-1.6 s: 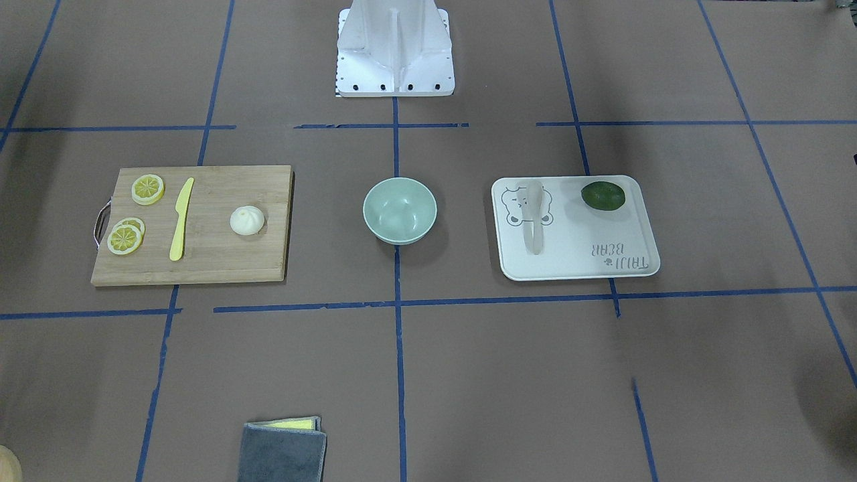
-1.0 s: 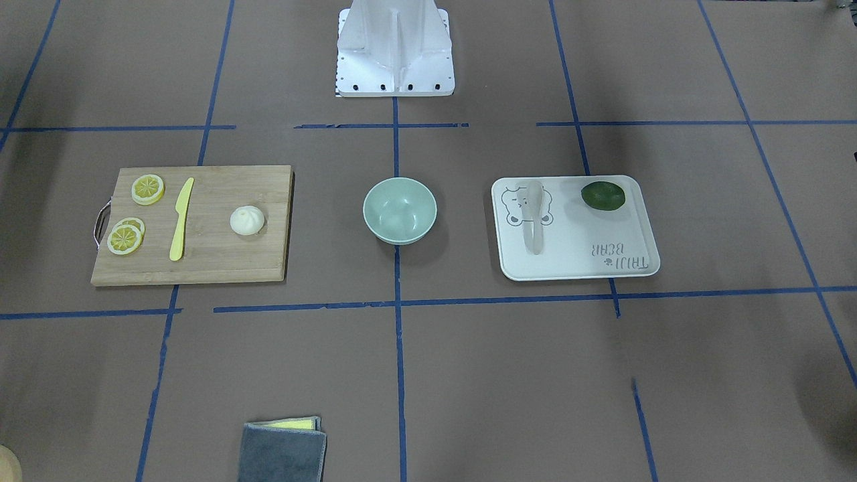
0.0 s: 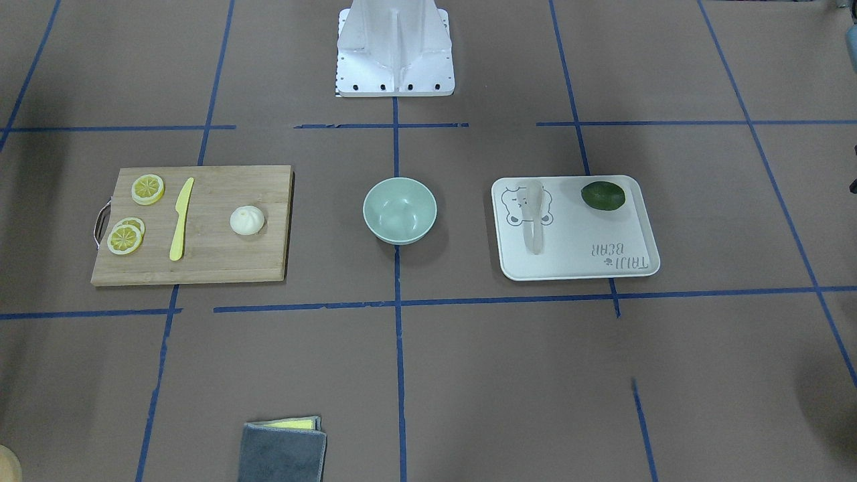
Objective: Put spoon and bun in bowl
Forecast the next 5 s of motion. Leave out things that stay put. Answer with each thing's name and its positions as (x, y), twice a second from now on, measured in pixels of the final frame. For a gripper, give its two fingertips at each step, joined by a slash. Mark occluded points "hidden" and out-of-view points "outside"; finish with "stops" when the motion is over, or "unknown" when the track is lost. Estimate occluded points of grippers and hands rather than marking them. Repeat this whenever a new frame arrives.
white spoon: (534, 217) (534, 217) (534, 217) (534, 217) (534, 217) (534, 217) (532, 217) (502, 220) (457, 225) (424, 224) (414, 224)
robot's left gripper: outside/(854, 192) (787, 251)/(729, 219) (634, 241)/(586, 218) (573, 233)/(528, 223) (556, 238)/(522, 234) (545, 239)/(529, 237) (534, 235)/(525, 235) (494, 232)/(485, 233) (449, 240)/(441, 243) (431, 237)/(422, 240) (422, 231)/(414, 234)

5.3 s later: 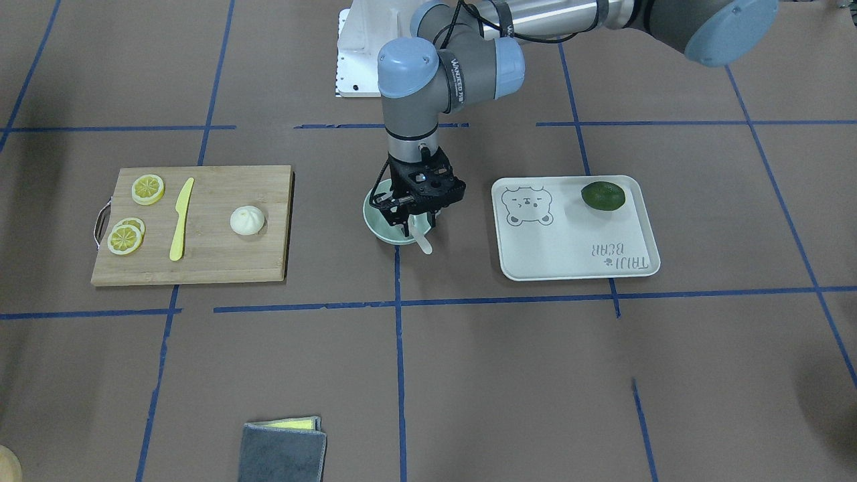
white round bun: (246, 221) (246, 221) (246, 221) (246, 221) (246, 221) (246, 221) (246, 221) (246, 221) (247, 221) (248, 220) (280, 211)
robot's left gripper: (429, 227)/(407, 235) (463, 211)/(414, 212) (567, 220)/(511, 206) (769, 255)/(703, 235) outside outside stops
robot's right gripper: outside outside outside (136, 198)/(80, 219) (241, 192)/(185, 204) (276, 179)/(222, 189) (279, 193)/(229, 200) (271, 216)/(230, 223) (260, 218)/(227, 224) (251, 220)/(240, 222) (273, 215)/(267, 215)

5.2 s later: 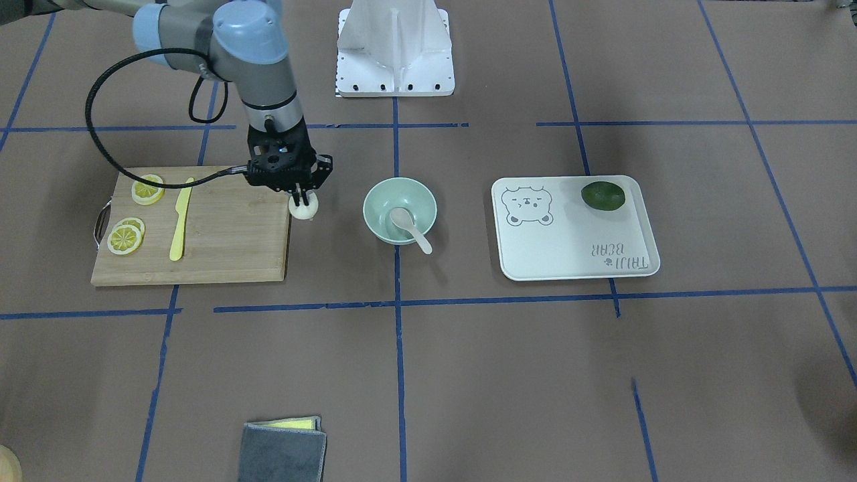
white round bun: (304, 205) (381, 192) (392, 199) (399, 204) stops
robot's right gripper: (304, 205)/(298, 205) (388, 192)/(384, 192) (406, 197)/(399, 197) (412, 207)/(369, 206) (310, 220)/(253, 228) (104, 230)/(35, 247) outside outside outside stops

